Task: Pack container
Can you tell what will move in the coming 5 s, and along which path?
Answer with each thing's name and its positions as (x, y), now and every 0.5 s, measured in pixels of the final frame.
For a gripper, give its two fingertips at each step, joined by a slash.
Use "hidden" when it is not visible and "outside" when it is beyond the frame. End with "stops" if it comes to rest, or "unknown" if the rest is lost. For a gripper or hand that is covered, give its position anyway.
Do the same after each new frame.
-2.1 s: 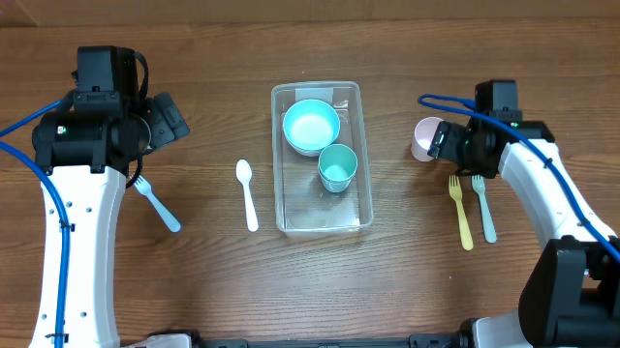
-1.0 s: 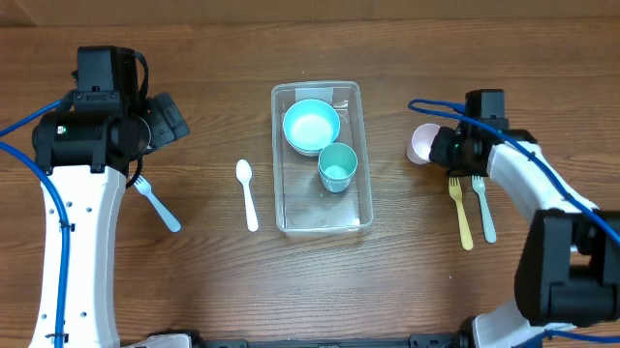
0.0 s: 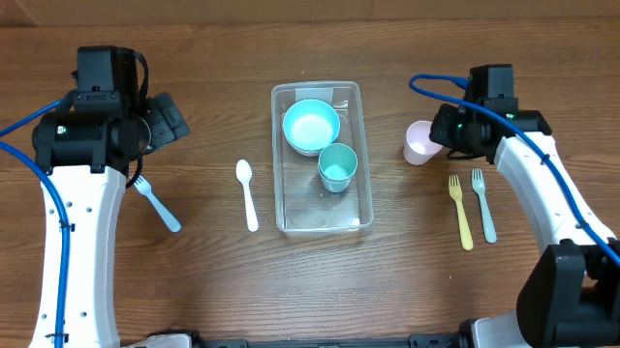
pink cup: (422, 142) (422, 143) (394, 134) (350, 128) (345, 148) (343, 151) (341, 155) (339, 157) stops
robot's right gripper: (434, 128)/(446, 133) (435, 147)/(443, 150) (425, 126)/(425, 126) (367, 127)/(367, 127) (367, 147)/(367, 147) (364, 147)/(364, 147) (347, 152)/(376, 149) (442, 156)/(479, 164) (443, 185)/(483, 191) (441, 193)/(471, 197) (453, 206)/(464, 208)

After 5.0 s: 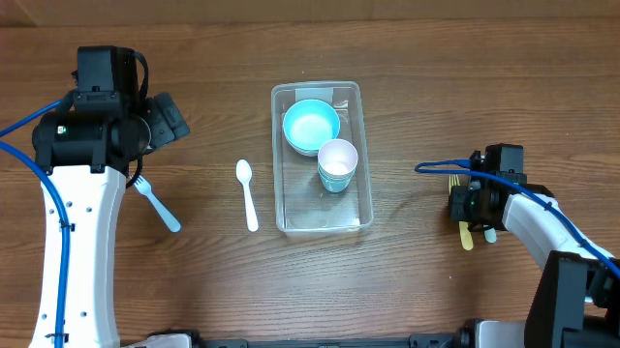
yellow fork: (460, 212) (456, 214) (398, 189) (303, 161) (296, 190) (302, 192) stops
pale teal fork: (483, 206) (483, 206) (483, 206) (483, 206) (483, 206) (483, 206) (483, 206) (483, 206) (483, 206) (474, 204) (467, 202)
robot's right gripper: (453, 206)/(464, 208) (453, 211)/(456, 212) (434, 153)/(437, 154) (301, 151)/(305, 150) (287, 164)/(303, 161) (479, 141)/(502, 149) (471, 212)/(491, 228) (436, 215)/(451, 226) (482, 195)/(506, 212) (447, 199)/(464, 213) (445, 191)/(468, 206)

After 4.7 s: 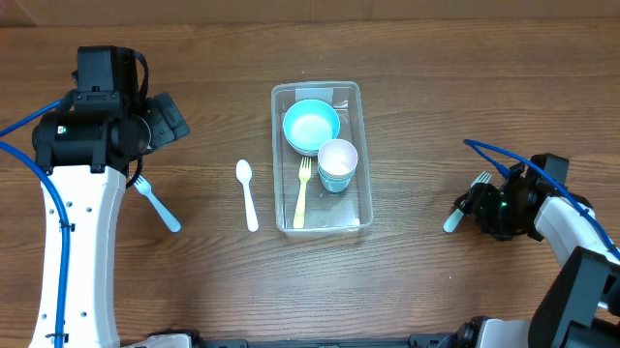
pale teal fork: (467, 202) (467, 203) (468, 203) (470, 180) (471, 149) hidden hidden (315, 201) stops
robot's left gripper: (118, 148)/(170, 120) (118, 148)/(170, 120) (118, 148)/(170, 120) (118, 148)/(170, 120) (118, 148)/(170, 120) (118, 148)/(170, 120) (118, 148)/(170, 120) (118, 148)/(170, 120) (118, 148)/(170, 120) (142, 146)/(191, 118) (220, 200)/(251, 190)
robot's right gripper: (457, 204)/(477, 219) (446, 200)/(472, 216) (459, 199)/(475, 209) (467, 201)/(472, 205) (443, 137)/(450, 139) (303, 178)/(310, 177) (291, 192)/(306, 188) (348, 156)/(385, 153) (492, 145)/(550, 171) (481, 144)/(538, 168) (481, 144)/(538, 168)

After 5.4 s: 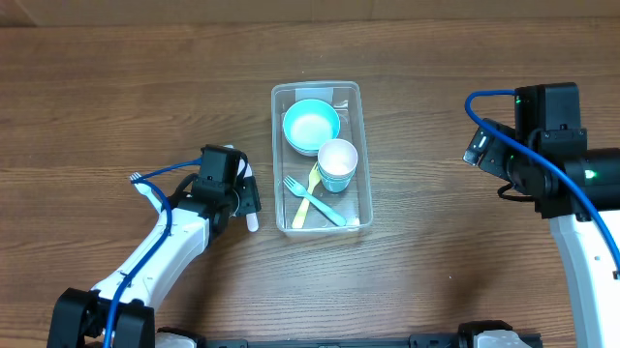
white spoon: (247, 194) (245, 195) (243, 195) (242, 196) (243, 194) (241, 181) (276, 170) (305, 183) (309, 194) stops
robot's left gripper: (224, 197)/(252, 192) (233, 190)/(250, 189) (241, 185)/(243, 185) (230, 200)/(246, 194) (238, 201)/(254, 197) (238, 196)/(241, 195) (255, 147)/(259, 146) (300, 171)/(308, 170) (125, 215)/(169, 178) (136, 218)/(173, 188) (154, 212)/(174, 197)

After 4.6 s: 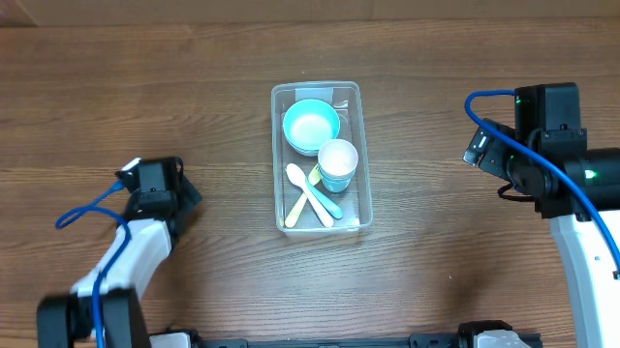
light blue fork: hidden hidden hidden (162, 201) (187, 168) (263, 154) (302, 169) (303, 184) (303, 193) stops
robot's left gripper: (139, 217)/(177, 189) (148, 216)/(178, 193) (158, 207)/(180, 193) (157, 206)/(162, 202) (182, 169)/(185, 166) (276, 145)/(281, 144) (294, 163)/(320, 155) (164, 138)/(210, 114) (155, 145)/(202, 120) (157, 148)/(204, 123) (159, 149)/(205, 124)
robot's right gripper: (481, 144)/(538, 168) (481, 144)/(538, 168) (481, 144)/(538, 168) (481, 144)/(538, 168) (481, 144)/(538, 168) (481, 144)/(538, 168) (481, 144)/(538, 168) (481, 144)/(538, 168) (481, 144)/(538, 168) (503, 128)/(560, 156) (482, 185)/(529, 182)

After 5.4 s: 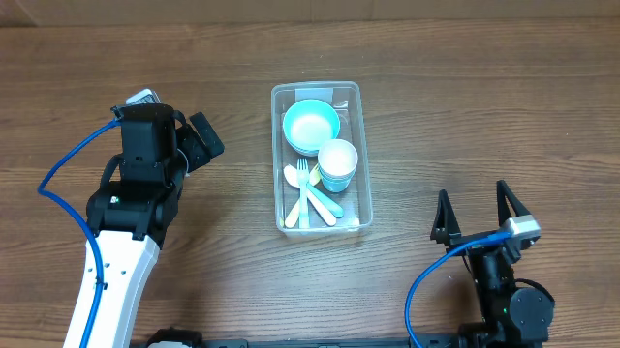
robot's left gripper: (159, 149)/(205, 124) (159, 149)/(205, 124) (159, 149)/(205, 124) (72, 211)/(129, 194) (142, 205)/(190, 192) (150, 211)/(201, 203) (157, 204)/(210, 204) stops
robot's right gripper: (443, 191)/(497, 183) (433, 198)/(483, 192) stops

